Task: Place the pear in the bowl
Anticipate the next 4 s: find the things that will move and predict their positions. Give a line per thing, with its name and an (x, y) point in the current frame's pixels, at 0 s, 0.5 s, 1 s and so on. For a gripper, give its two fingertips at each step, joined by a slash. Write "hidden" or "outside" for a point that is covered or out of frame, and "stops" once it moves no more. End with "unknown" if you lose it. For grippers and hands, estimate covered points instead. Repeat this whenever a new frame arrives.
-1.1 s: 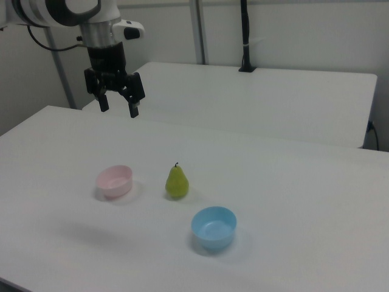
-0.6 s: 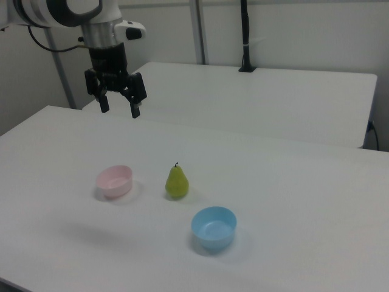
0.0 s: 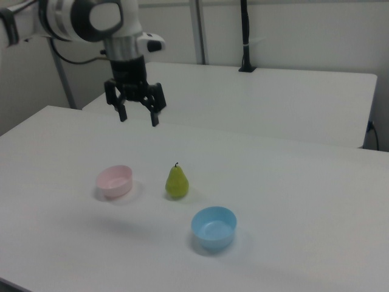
green pear: (177, 182) (177, 182) (177, 182) (177, 182) (177, 181) (145, 160) (120, 152) (113, 174) (110, 178)
gripper: (155, 125)/(126, 121) (186, 157)/(159, 154) (192, 176)/(167, 174) (186, 182)/(167, 180) (185, 181)/(169, 180) (166, 148)/(151, 146) (120, 154)/(106, 153) (121, 169)/(105, 168) (124, 137)/(101, 134)

